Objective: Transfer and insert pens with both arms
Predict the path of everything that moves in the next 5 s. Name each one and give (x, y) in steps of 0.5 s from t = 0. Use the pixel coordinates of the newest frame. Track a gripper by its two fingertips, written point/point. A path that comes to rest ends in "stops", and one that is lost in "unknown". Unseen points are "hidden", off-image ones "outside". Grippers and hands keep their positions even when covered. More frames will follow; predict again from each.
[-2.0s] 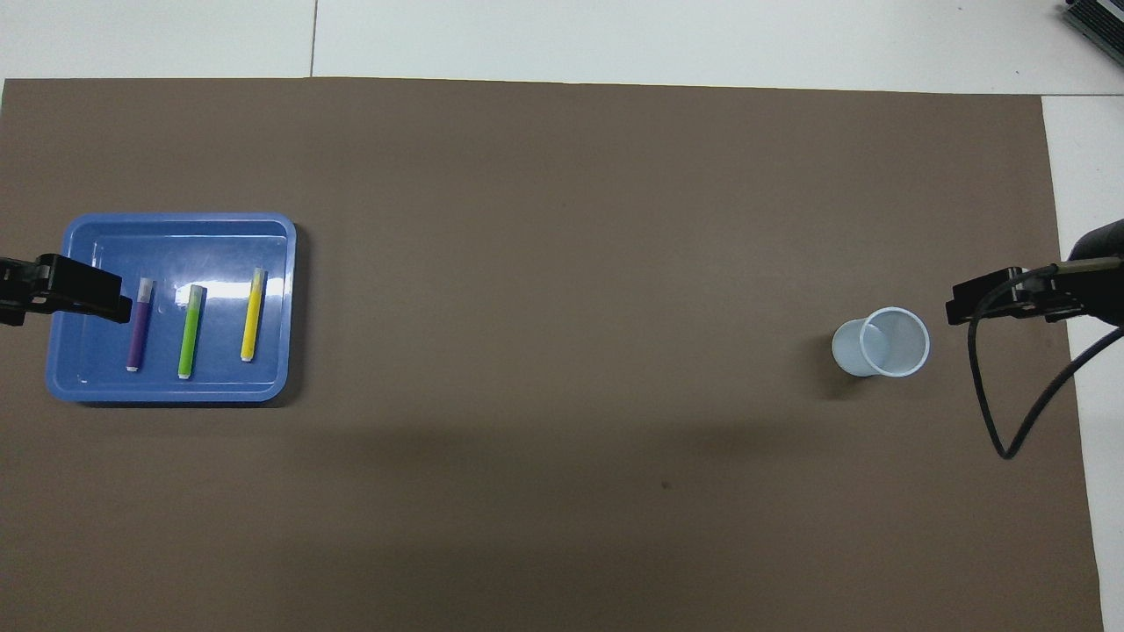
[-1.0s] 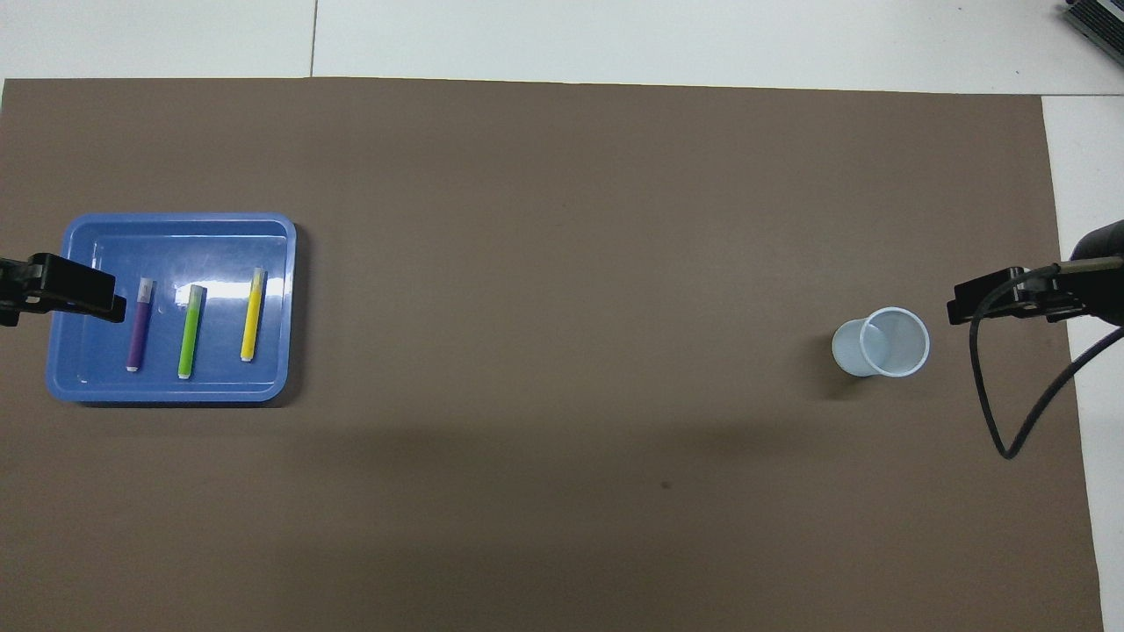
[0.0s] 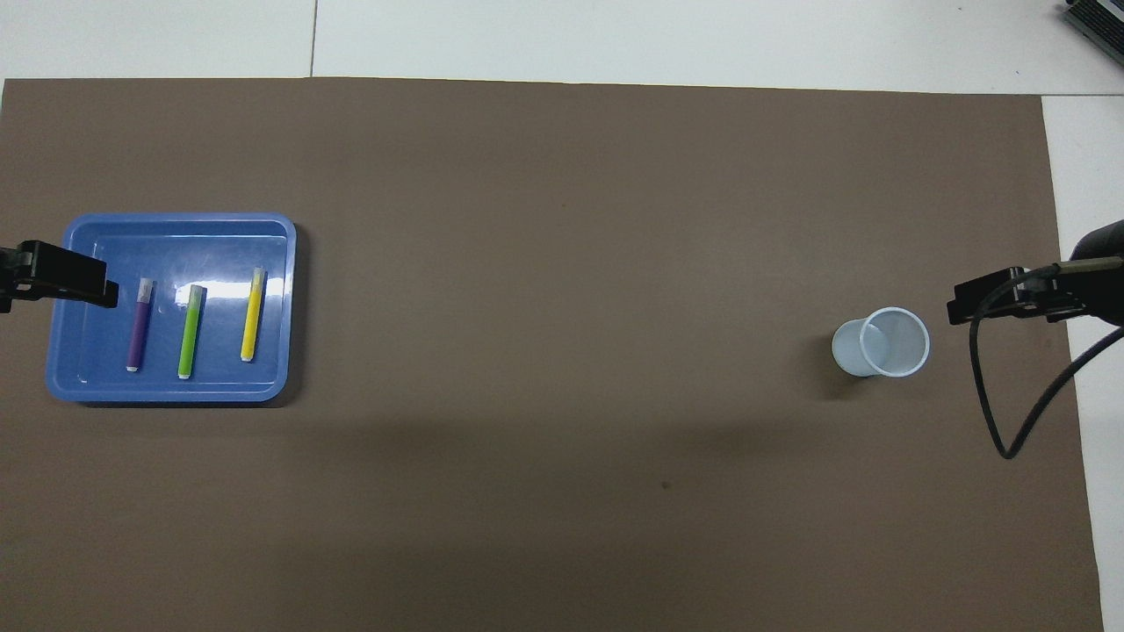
yellow pen: (253, 316) (253, 316) (253, 316) (253, 316) (253, 316) (253, 316) (253, 316) (253, 316) (252, 315) (251, 314) (217, 292)
robot's left gripper: (105, 295)/(4, 300) (132, 287)/(37, 296) (181, 299)/(97, 309) (189, 306)/(114, 319) (221, 313)/(151, 325) (250, 302)/(187, 312) (265, 301)/(208, 309) (272, 301)/(223, 308) (257, 301)/(246, 303) (258, 302)/(247, 304) (225, 278)/(213, 281)

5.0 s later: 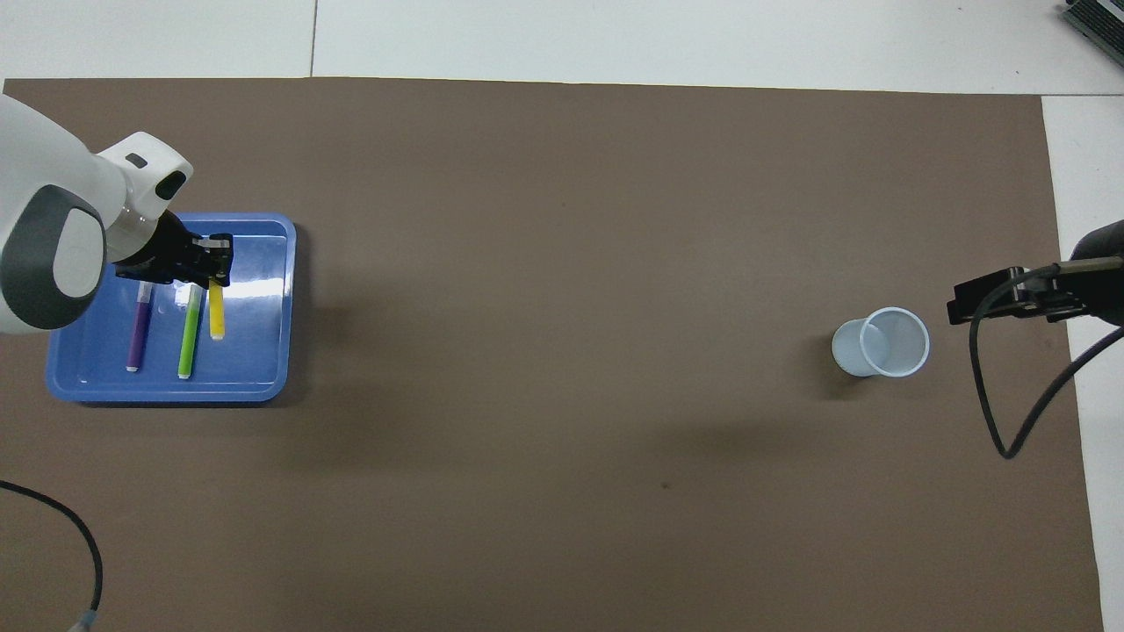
yellow pen: (214, 290) (204, 279) (234, 259) (268, 268) (334, 304) (402, 335) (420, 360) stops
robot's left gripper: (222, 277)/(209, 279) (206, 259)/(193, 267) (224, 242)/(217, 256) (262, 254)/(258, 271) (327, 294)/(324, 311) (397, 330)/(395, 347) (411, 349)/(409, 366) stops
robot's right gripper: (1048, 311)/(955, 313) (1047, 311)/(954, 313) (1034, 311)/(943, 315) (911, 283)/(834, 280) (762, 262)/(694, 224) (635, 282)/(567, 229) (520, 329)/(447, 280) (481, 355)/(410, 310) (466, 370)/(402, 332) (441, 369)/(407, 350) (443, 366)/(411, 348)

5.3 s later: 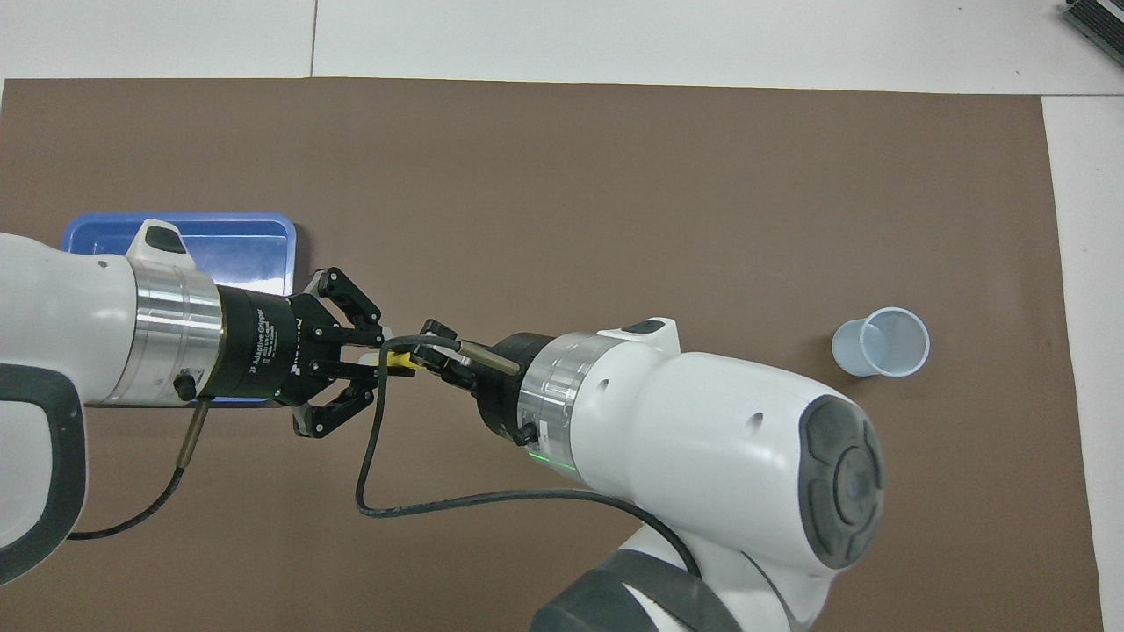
yellow pen: (413, 360) (413, 360) (419, 359) (470, 346) (609, 342) (769, 342) hidden hidden (873, 332) (889, 342) (900, 342)
robot's left gripper: (407, 349)/(405, 366) (407, 349)/(405, 366) (401, 327)/(399, 375) (393, 313)/(392, 383) (325, 332)/(319, 389) (218, 405)/(179, 438) (112, 412)/(68, 419) (124, 370)/(78, 373) (156, 335)/(114, 338) (172, 320)/(129, 323) (194, 310)/(153, 313)
robot's right gripper: (435, 362)/(418, 352) (435, 362)/(418, 352) (436, 360)/(420, 351) (461, 346)/(445, 339) (608, 329)/(592, 328) (809, 318)/(795, 326) (911, 308)/(899, 319) (910, 327)/(899, 337) (912, 336)/(898, 351) (928, 322)/(888, 364) (913, 331)/(871, 373)

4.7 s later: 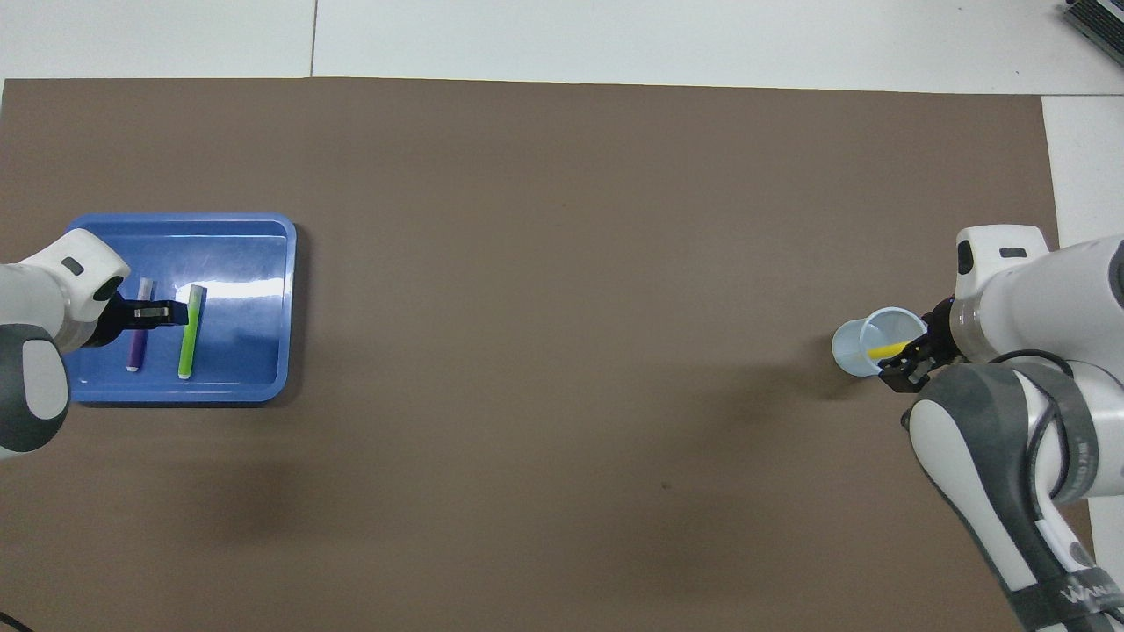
green pen: (190, 332) (190, 332) (190, 332) (194, 333) (185, 335) (170, 332) (165, 330) (194, 321) (240, 327) (285, 366) (318, 408)
robot's left gripper: (180, 314)/(138, 317) (198, 309)/(159, 312) (205, 317)/(171, 319) (199, 322)/(188, 323) (191, 326)/(179, 328) (155, 310)/(143, 314) (167, 310)/(155, 318) (190, 302)/(182, 315) (232, 307)/(228, 324) (286, 354)/(284, 371) (315, 395)/(314, 413)
robot's right gripper: (927, 323)/(886, 366) (894, 333)/(851, 371) (828, 347)/(777, 365) (728, 357)/(663, 353) (705, 350)/(639, 338) (666, 362)/(603, 340) (613, 372)/(551, 335) (590, 374)/(529, 333) (500, 406)/(438, 359) (405, 441)/(339, 394) (375, 446)/(307, 399)

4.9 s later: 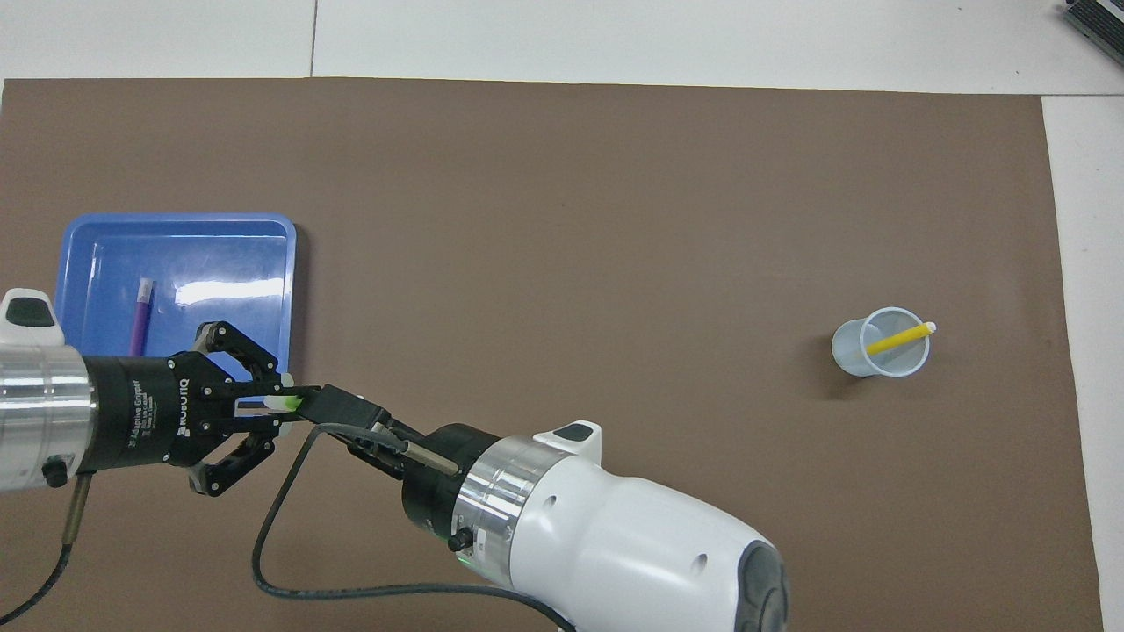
green pen: (314, 406) (330, 418) (325, 414) (322, 413) (339, 410) (445, 397) (627, 379) hidden hidden hidden (873, 339)
robot's left gripper: (312, 391)/(311, 408) (327, 404)/(327, 422) (322, 400)/(322, 418) (320, 400)/(320, 417) (304, 364)/(304, 452) (212, 398)/(188, 471) (155, 436)/(98, 480) (103, 425)/(36, 444) (101, 385)/(37, 396) (127, 352)/(69, 358) (137, 336)/(81, 338)
robot's right gripper: (377, 452)/(307, 405) (357, 421)/(307, 383) (345, 409)/(322, 392) (342, 406)/(328, 395) (343, 406)/(328, 397) (426, 393)/(411, 388) (624, 370)/(609, 372) (807, 337)/(795, 346) (886, 311)/(877, 324) (890, 322)/(882, 334) (906, 316)/(883, 349)

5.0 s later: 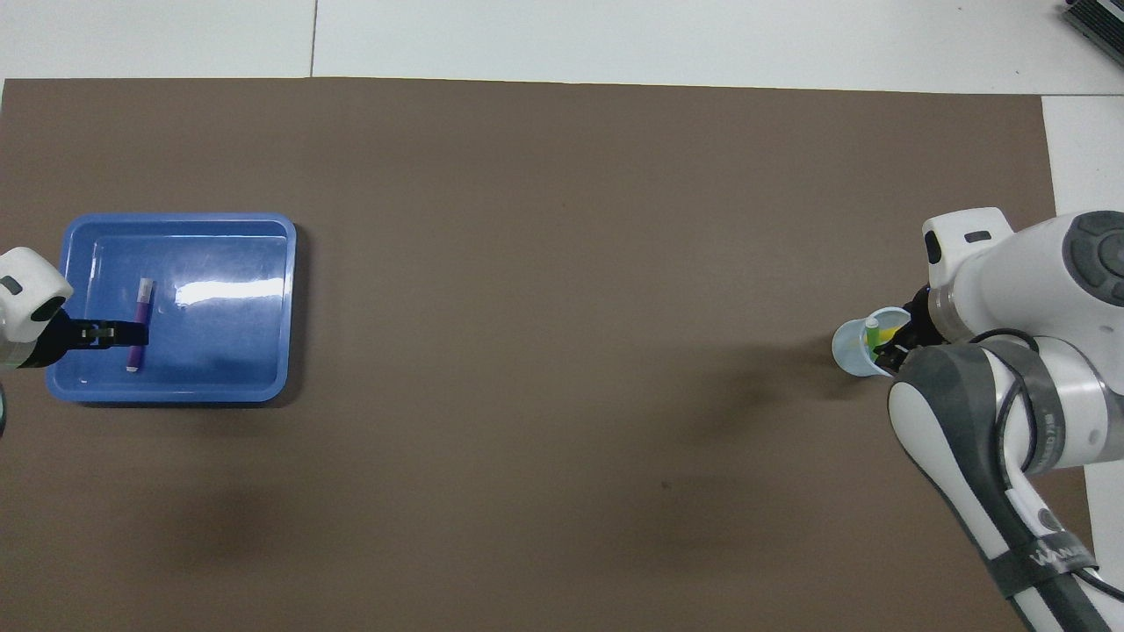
purple pen: (139, 325) (139, 325) (139, 325) (139, 325) (139, 326) (129, 317) (141, 323) (159, 336) (193, 345) (243, 360) (286, 381)
robot's left gripper: (139, 334)/(82, 337) (154, 318)/(101, 318) (167, 315)/(117, 314) (157, 315)/(125, 314) (143, 314)/(131, 314) (135, 307)/(123, 308) (137, 307)/(125, 311) (163, 316)/(152, 325) (199, 327)/(191, 340) (240, 344)/(235, 360) (278, 370)/(275, 387)
robot's right gripper: (907, 313)/(882, 350) (894, 285)/(846, 339) (837, 308)/(781, 347) (746, 349)/(680, 358) (739, 353)/(673, 353) (692, 360)/(629, 345) (599, 370)/(536, 341) (516, 368)/(459, 322) (466, 384)/(408, 336) (401, 434)/(336, 389) (344, 458)/(276, 413)

